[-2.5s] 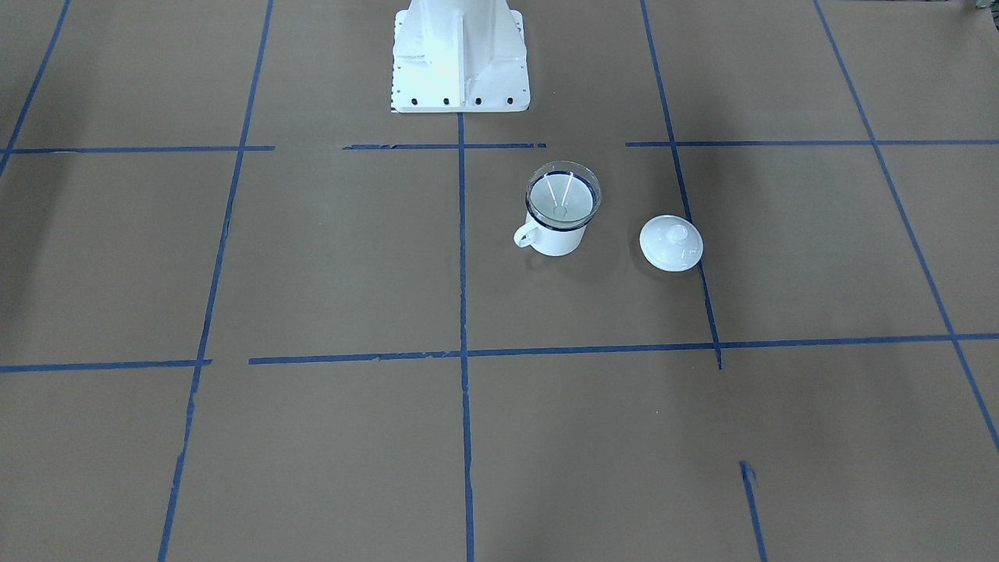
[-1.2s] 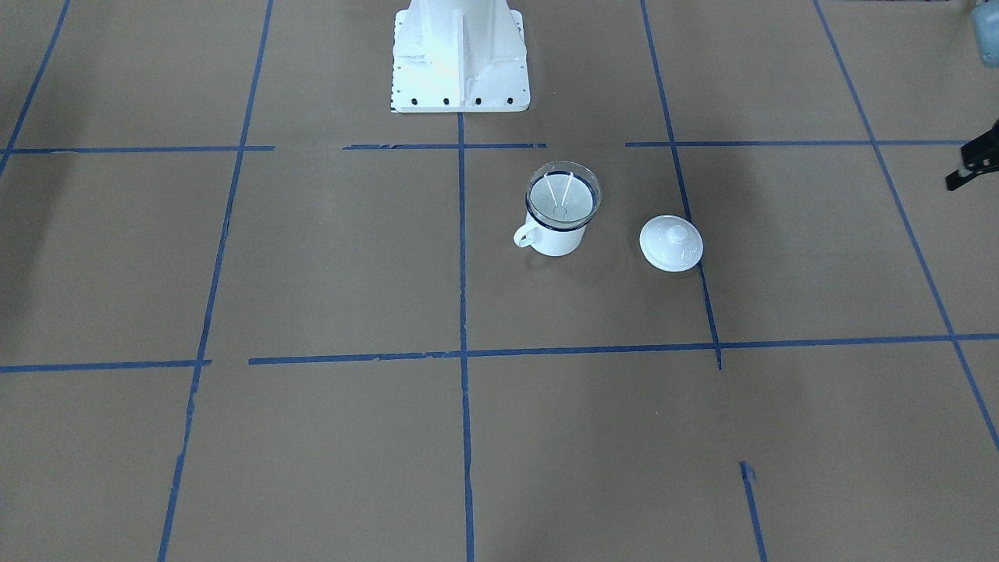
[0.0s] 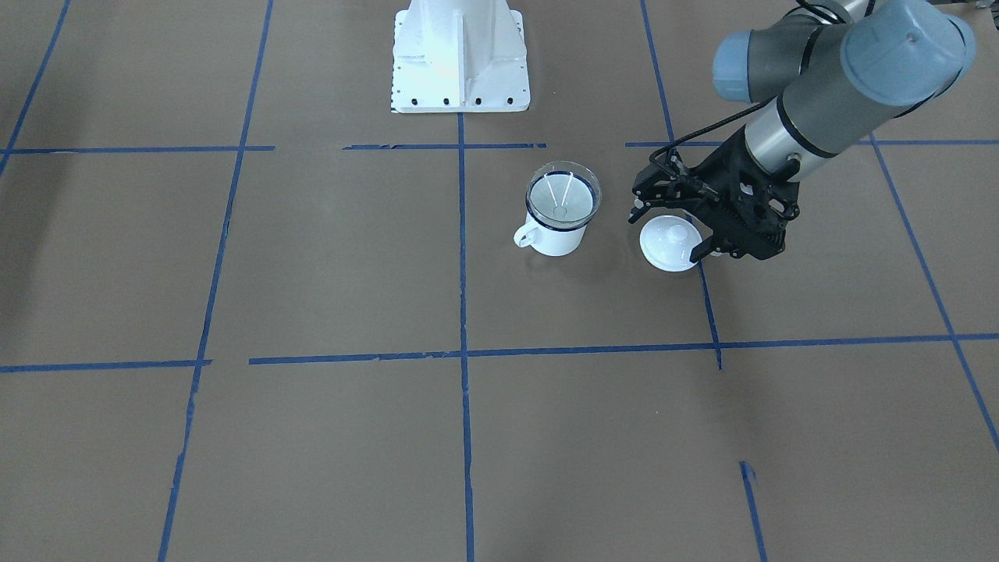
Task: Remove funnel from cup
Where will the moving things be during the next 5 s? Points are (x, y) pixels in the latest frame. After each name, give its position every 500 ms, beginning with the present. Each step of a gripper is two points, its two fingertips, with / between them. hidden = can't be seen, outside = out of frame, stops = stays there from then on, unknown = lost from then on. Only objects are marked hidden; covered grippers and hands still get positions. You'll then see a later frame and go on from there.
clear plastic funnel: (562, 195) (562, 195) (562, 195) (562, 195) (562, 195) (564, 195) (569, 195) (583, 242) (601, 318) (621, 365) (642, 397)
robot's left gripper: (690, 257)/(634, 221) (686, 270)/(624, 249) (585, 207)/(528, 202) (565, 205)/(510, 206) (550, 205)/(516, 206) (538, 202)/(526, 202) (540, 192)/(538, 192) (579, 214)/(576, 215) (588, 314)/(586, 315) (627, 393)/(627, 394) (661, 429)/(661, 430)

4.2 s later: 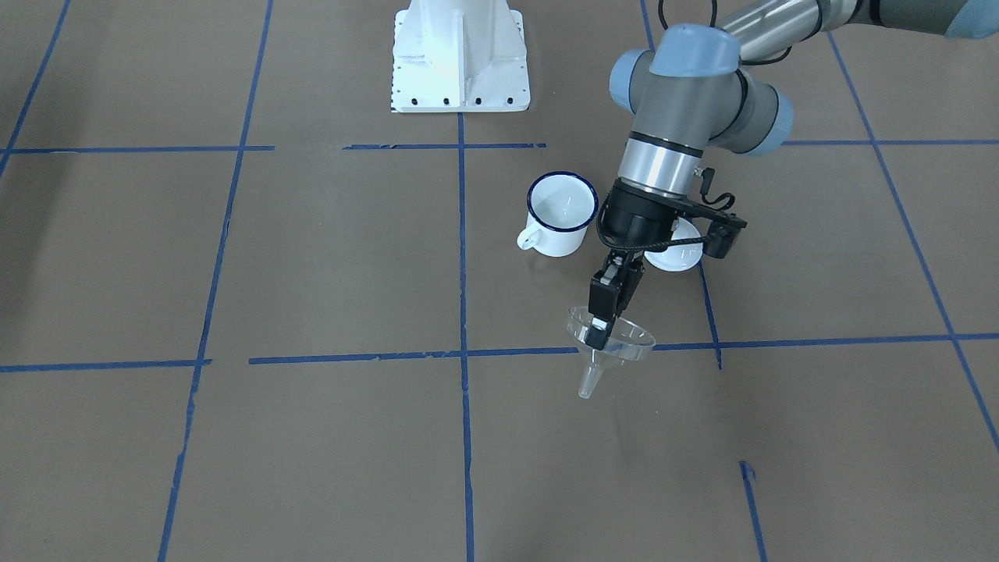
clear plastic funnel: (607, 343) (628, 375) (648, 407) (659, 423) stops
robot's left gripper: (596, 344)/(595, 345) (644, 411)/(644, 412) (663, 431)/(663, 433) (671, 414)/(660, 433) (693, 341)/(645, 347) (696, 281)/(638, 269) (719, 246)/(665, 240) (705, 233)/(653, 232) (705, 235)/(654, 235) stops

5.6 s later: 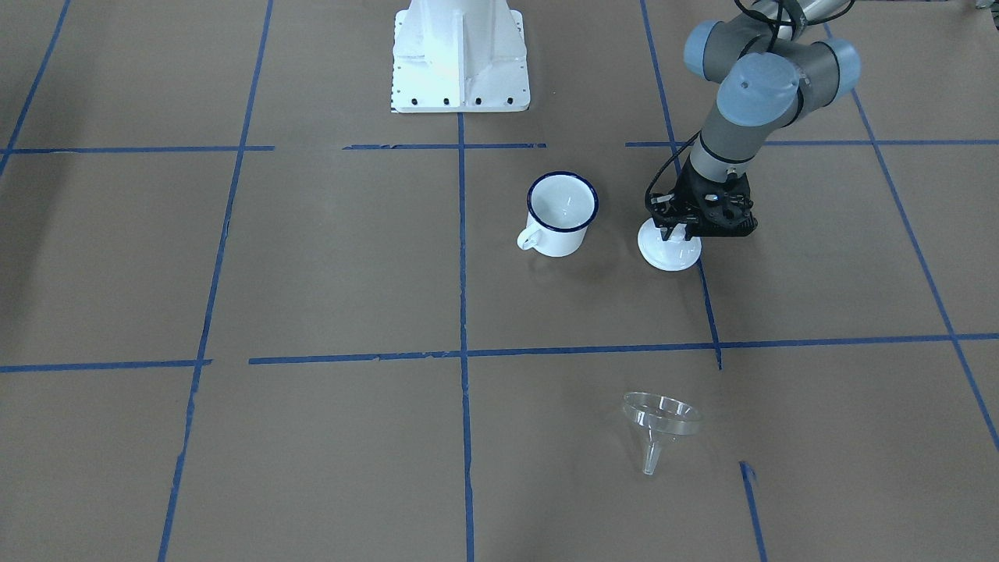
round white lid: (670, 244) (686, 229) (683, 217) (640, 213) (596, 209) (565, 205) (563, 201) stops
robot's left gripper: (686, 239)/(667, 239) (700, 224)/(680, 223) (705, 174)/(681, 173) (617, 170)/(594, 173) (580, 197)/(559, 200) (582, 198)/(561, 201) (580, 194)/(559, 197) stops

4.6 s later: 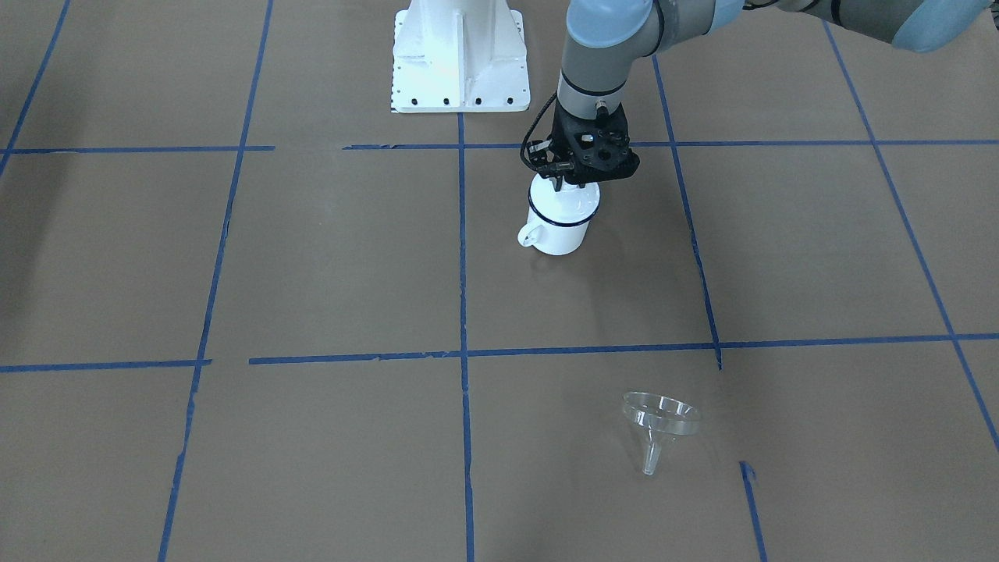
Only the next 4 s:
robot's left gripper: (580, 187)/(560, 189) (581, 189)/(559, 192) (604, 184)/(554, 186) (739, 200)/(672, 192) (983, 205)/(909, 193) outside outside outside outside

